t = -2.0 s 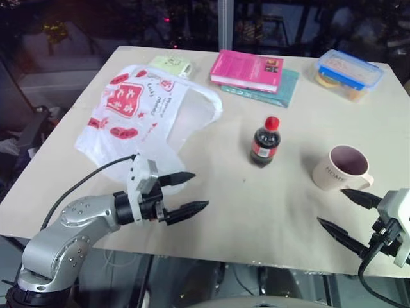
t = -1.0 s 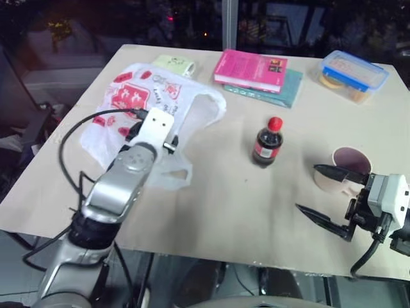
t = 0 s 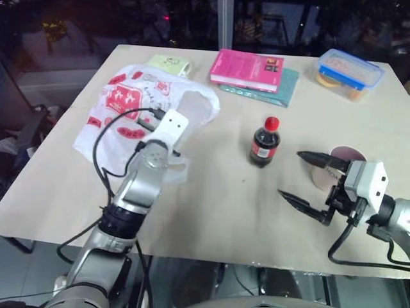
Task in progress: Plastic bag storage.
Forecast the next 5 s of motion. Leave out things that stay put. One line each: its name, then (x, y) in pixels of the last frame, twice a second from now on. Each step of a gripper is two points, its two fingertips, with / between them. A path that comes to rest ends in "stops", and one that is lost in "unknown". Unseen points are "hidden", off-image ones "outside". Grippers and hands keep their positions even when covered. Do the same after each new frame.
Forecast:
white plastic bag with red print: (145, 120) (142, 117) (146, 116) (151, 114) (158, 113) (179, 117) (193, 121) (197, 122) (215, 130) (256, 153) (256, 154)
small cola bottle with red cap: (265, 143) (265, 143) (243, 136) (215, 128) (196, 124) (192, 127) (194, 126) (198, 119) (219, 136) (277, 175) (277, 176)
pink HOME mug: (341, 169) (341, 169) (338, 167) (334, 165) (328, 163) (322, 161) (320, 160) (320, 160) (323, 161) (330, 164) (330, 164)
left gripper: (165, 122)/(170, 124) (135, 89)/(138, 91) (147, 83)/(151, 86) (165, 78)/(168, 81) (187, 76)/(190, 79) (193, 71)/(196, 74) (200, 81)/(203, 84) (196, 94)/(199, 96) (198, 95)/(201, 98) (229, 96)/(233, 98) (245, 138)/(251, 153)
right gripper: (277, 189)/(297, 153) (253, 137)/(279, 114) (229, 133)/(253, 116) (201, 132)/(222, 117) (181, 133)/(200, 119) (179, 137)/(195, 122) (183, 135)/(198, 118) (201, 123)/(218, 107) (228, 131)/(253, 118) (255, 155)/(290, 142) (250, 146)/(286, 139)

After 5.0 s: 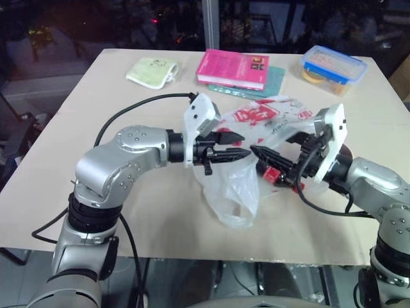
white plastic bag with red print: (256, 154) (259, 148) (261, 145) (262, 143) (261, 143) (259, 145) (270, 147) (273, 148) (270, 147) (269, 142) (266, 130)
pink HOME mug: (330, 164) (330, 164) (330, 164) (330, 164) (330, 164) (330, 164) (335, 164) (335, 164) (332, 159) (348, 156) (382, 153)
left gripper: (245, 138)/(251, 153) (255, 121)/(267, 148) (256, 106)/(269, 134) (257, 95)/(272, 120) (251, 93)/(262, 107) (240, 96)/(243, 98) (249, 135)/(253, 151) (258, 152)/(260, 172) (260, 164)/(251, 195) (263, 161)/(256, 187) (256, 127)/(268, 137)
right gripper: (250, 146)/(286, 139) (247, 108)/(279, 108) (251, 96)/(271, 94) (255, 83)/(263, 79) (261, 108)/(276, 93) (266, 153)/(296, 120) (333, 184)/(365, 165) (334, 179)/(362, 167) (330, 176)/(344, 169) (344, 175)/(355, 171) (379, 171)/(391, 170)

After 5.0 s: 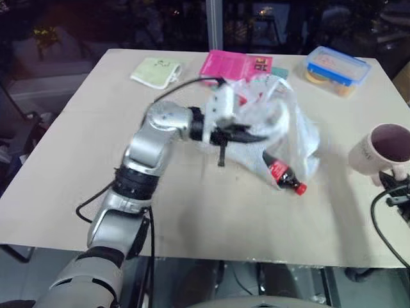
white plastic bag with red print: (266, 130) (269, 123) (269, 127) (258, 135) (246, 141) (242, 141) (243, 141) (245, 127) (247, 71) (255, 65) (253, 135)
small cola bottle with red cap: (283, 173) (283, 157) (281, 160) (276, 162) (270, 163) (268, 161) (269, 162) (264, 154) (242, 125) hidden hidden
pink HOME mug: (382, 153) (354, 133) (283, 133) (255, 133) (224, 131) (218, 130) (218, 130) (218, 127) (224, 109) (235, 93) (238, 139)
left gripper: (256, 127)/(268, 137) (246, 96)/(249, 98) (237, 108)/(240, 110) (222, 129)/(226, 133) (209, 144)/(214, 152) (194, 165)/(201, 177) (212, 153)/(220, 165) (223, 113)/(225, 115) (167, 0)/(171, 0) (180, 23)/(184, 25) (197, 136)/(208, 148)
right gripper: (379, 171)/(391, 170) (353, 164)/(368, 158) (288, 155)/(299, 148) (274, 154)/(287, 138) (261, 153)/(278, 126) (271, 176)/(292, 155) (274, 178)/(294, 165) (287, 139)/(291, 136) (319, 4)/(323, 1) (326, 27)/(333, 25) (291, 159)/(314, 153)

